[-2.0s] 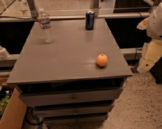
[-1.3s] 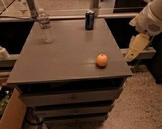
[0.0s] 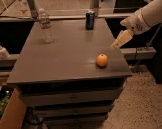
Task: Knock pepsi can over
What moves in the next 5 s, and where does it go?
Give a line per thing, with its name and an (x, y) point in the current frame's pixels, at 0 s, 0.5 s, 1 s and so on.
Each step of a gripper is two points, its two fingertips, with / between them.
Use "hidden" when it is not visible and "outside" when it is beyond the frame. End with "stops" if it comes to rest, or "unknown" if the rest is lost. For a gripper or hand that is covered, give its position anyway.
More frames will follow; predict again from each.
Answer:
robot gripper: (112, 48)/(121, 23) (105, 41)/(114, 21) (97, 33)/(106, 15) (89, 30)/(99, 13) (85, 28)/(95, 13) (84, 26)/(93, 13) (84, 25)/(93, 14) (85, 28)/(92, 16) (85, 28)/(92, 17) (82, 26)/(89, 16) (81, 24)/(85, 18)

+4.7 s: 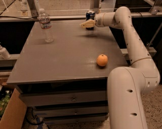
blue pepsi can: (90, 20) (87, 21) (88, 21) (89, 19) (92, 20) (96, 26) (99, 32) (100, 36) (98, 36) (96, 35) (91, 37)
robot gripper: (80, 26)/(88, 16) (82, 24)/(85, 18) (83, 23)/(85, 18) (85, 21)/(86, 17) (88, 23)/(88, 18) (93, 31)/(93, 24) (97, 38)/(96, 30) (99, 41)/(98, 33) (98, 41)/(96, 33) (96, 40)/(94, 32) (98, 41)/(93, 26)

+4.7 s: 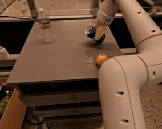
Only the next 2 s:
blue pepsi can: (95, 34) (89, 39) (87, 40) stops
robot gripper: (95, 40)/(93, 32) (99, 42)/(92, 23) (100, 43)/(94, 20) (101, 41)/(99, 19) (104, 37)/(105, 17)

